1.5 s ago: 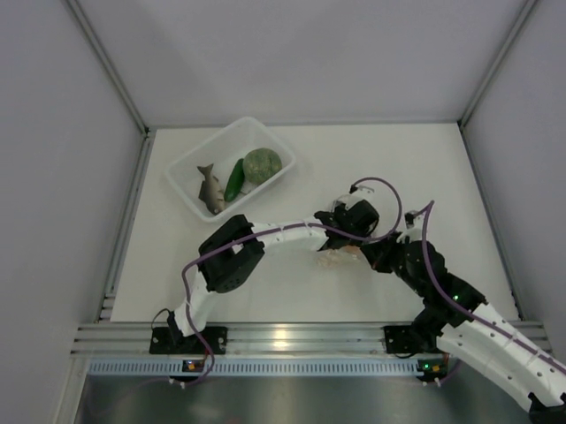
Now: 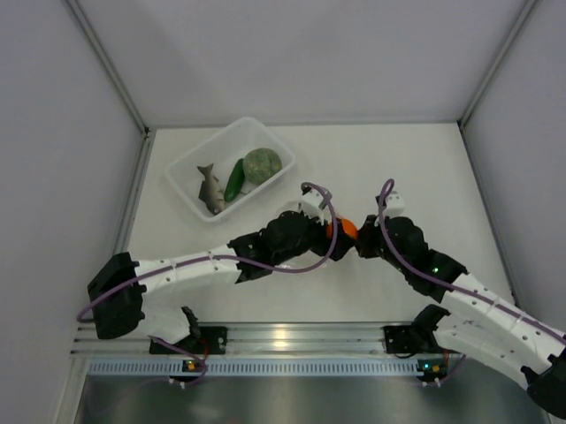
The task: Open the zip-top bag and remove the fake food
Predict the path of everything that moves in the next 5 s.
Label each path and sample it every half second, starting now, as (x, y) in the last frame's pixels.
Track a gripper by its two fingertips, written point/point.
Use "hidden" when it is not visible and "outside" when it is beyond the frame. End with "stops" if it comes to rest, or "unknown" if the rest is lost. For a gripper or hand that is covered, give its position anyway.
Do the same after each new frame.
orange fake fruit: (341, 232) (340, 233) (338, 220) (352, 212) (328, 187) (265, 166) (223, 165) (226, 161) (222, 163) stops
clear zip-top bag: (314, 237) (316, 238) (315, 236) (322, 247) (328, 242) (339, 240) (357, 238) (371, 234) (378, 221) (379, 214) (374, 213)
robot's left gripper: (333, 229)/(355, 240) (335, 232)/(354, 240) (335, 220)/(345, 219) (354, 210)/(359, 211) (349, 198)/(355, 201) (242, 158)/(261, 146) (210, 169)/(231, 151) (208, 165)/(230, 148) (204, 189)/(228, 176) (172, 208)/(203, 198) (168, 220)/(199, 209)
robot's right gripper: (351, 235)/(351, 235) (352, 229)/(352, 229) (350, 225)/(350, 225) (341, 229)/(341, 229) (349, 229)/(349, 229) (369, 231)/(369, 231) (381, 229)/(381, 229) (385, 224)/(385, 224) (390, 212)/(390, 212) (401, 193)/(402, 192) (363, 194)/(379, 187)

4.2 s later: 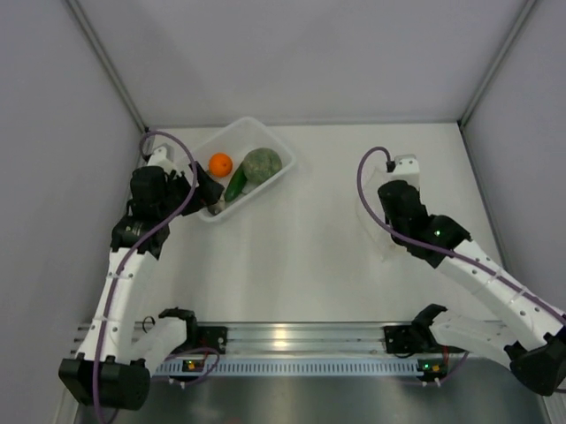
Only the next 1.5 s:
clear zip-top bag: (382, 215) (377, 214) (372, 213) (368, 212)
robot's left gripper: (194, 198)/(221, 187) (169, 217)/(200, 206) (166, 220)/(197, 209) (151, 222)/(184, 209)
robot's right gripper: (399, 202)/(400, 202) (387, 187)/(388, 186) (354, 189)/(381, 180) (396, 190)/(436, 191)

